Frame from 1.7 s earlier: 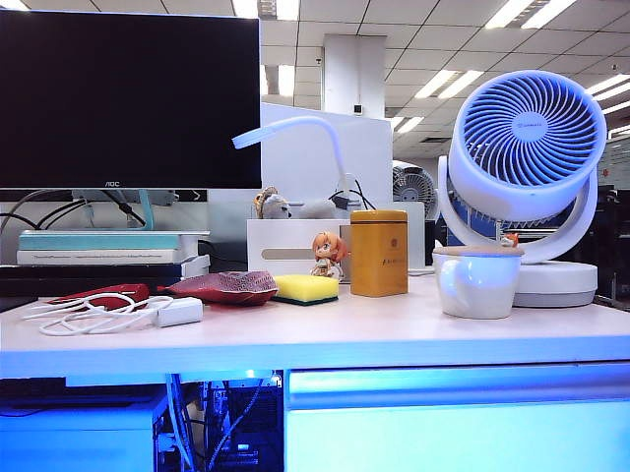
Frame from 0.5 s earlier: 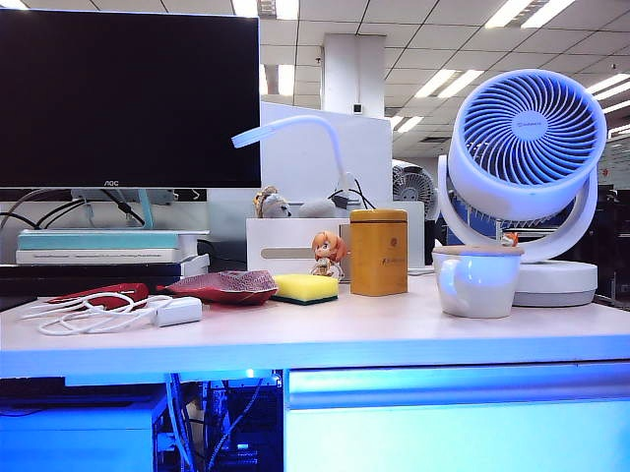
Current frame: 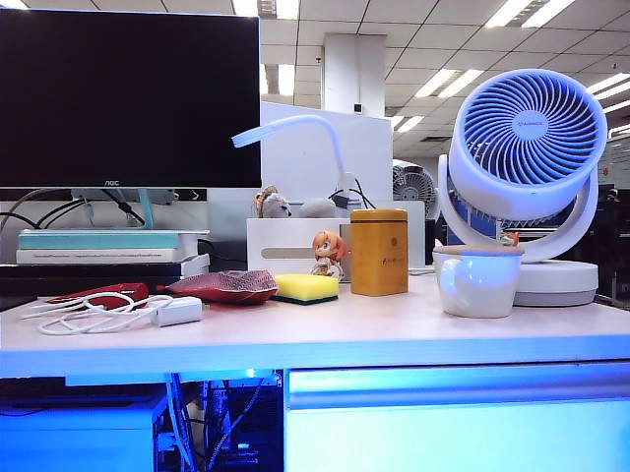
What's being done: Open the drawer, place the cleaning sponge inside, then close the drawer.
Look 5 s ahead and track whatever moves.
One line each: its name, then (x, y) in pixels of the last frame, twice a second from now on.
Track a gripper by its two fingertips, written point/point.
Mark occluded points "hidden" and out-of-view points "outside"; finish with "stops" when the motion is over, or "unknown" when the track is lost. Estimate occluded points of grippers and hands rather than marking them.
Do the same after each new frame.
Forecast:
robot's right gripper: outside (602, 39)/(603, 40) (575, 57)/(576, 58) (576, 113)/(577, 114) (597, 202)/(597, 203) (627, 231)/outside (611, 235)/outside (628, 277)/outside (618, 290)/outside (607, 294)/outside (597, 306)/(627, 384)

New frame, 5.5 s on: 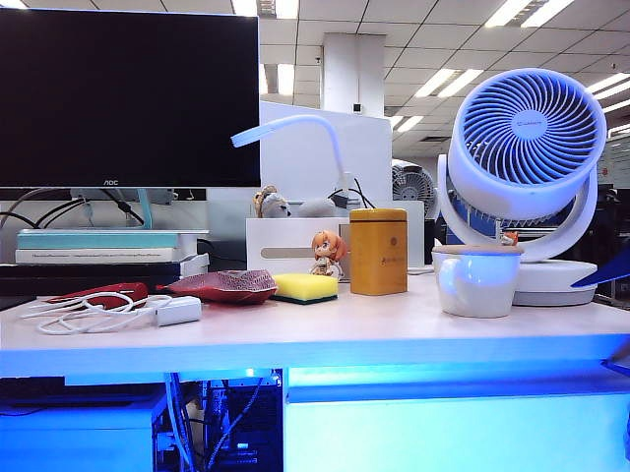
robot's right gripper: (586, 295)/(614, 370) (582, 295)/(612, 369) (583, 292)/(612, 368) (597, 312)/outside (589, 309)/(618, 382) (585, 305)/(611, 377) (584, 304)/(609, 377) (591, 310)/(617, 386) (593, 308)/(619, 380) stops

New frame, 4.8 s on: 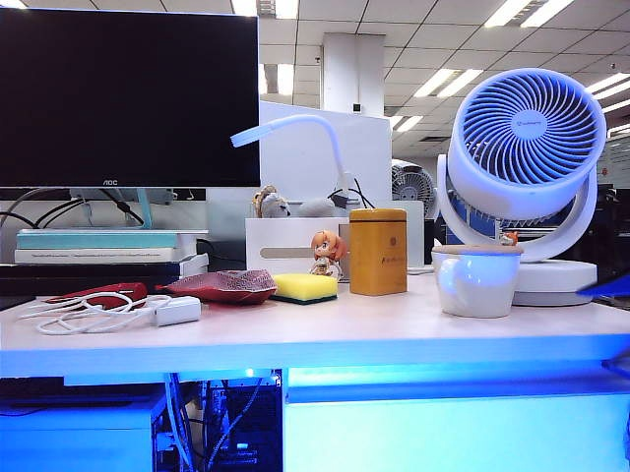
robot's right gripper: (592, 308)/(617, 378) (600, 315)/(628, 389) (595, 310)/(624, 381) (594, 306)/(621, 377) (598, 313)/(627, 387) outside (621, 320)/outside (611, 311)/outside (613, 313)/outside outside outside

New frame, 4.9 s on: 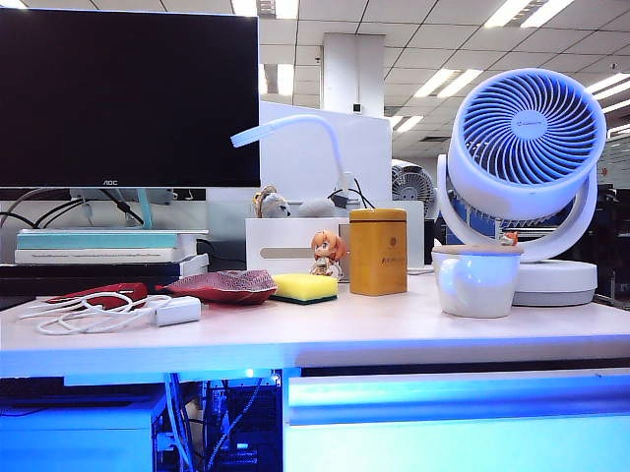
robot's right gripper: outside outside outside outside (546, 224)/(547, 224) (534, 338)/(535, 338) (535, 366)/(536, 366) (536, 370)/(537, 371) (545, 383)/(546, 383) (574, 419)/(575, 419) (586, 434)/(587, 434)

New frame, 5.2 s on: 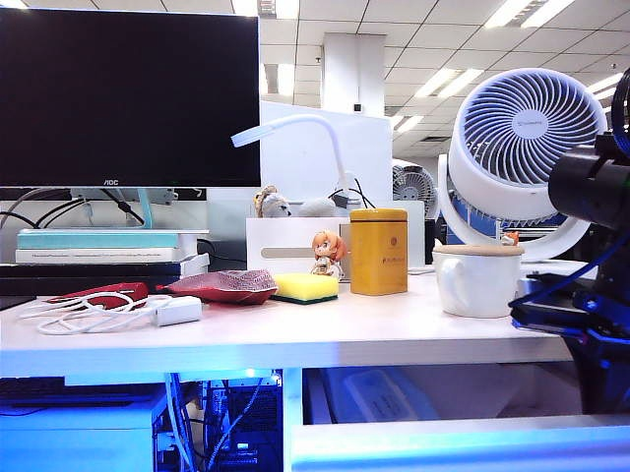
robot's left gripper: outside outside outside outside outside outside outside outside outside outside (268, 88)/(270, 87)
robot's right gripper: (593, 441)/(594, 441) (622, 466)/(623, 466) outside outside outside outside outside (612, 354)/(613, 354) (569, 136)/(570, 137) outside outside

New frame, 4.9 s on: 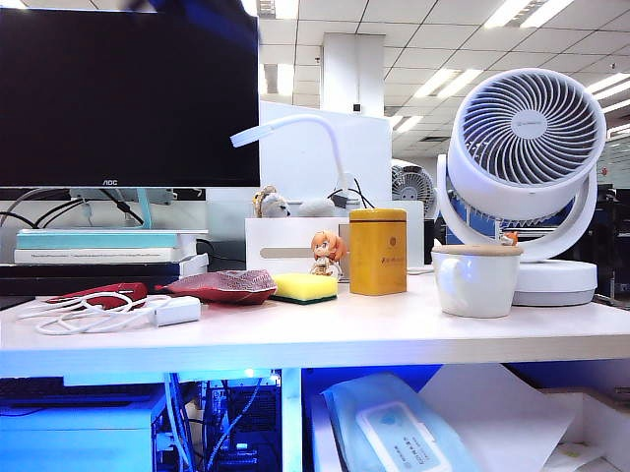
yellow and green sponge: (303, 289) (303, 289) (308, 289) (341, 222) (393, 198) (505, 375) hidden hidden hidden hidden hidden
robot's left gripper: (259, 62)/(262, 61) (275, 197)/(326, 192) (306, 268)/(344, 268) (333, 231)/(335, 230) (385, 167)/(387, 165) (524, 381)/(529, 380) (510, 420)/(596, 391) (536, 392)/(569, 379) (550, 272)/(554, 270) outside outside

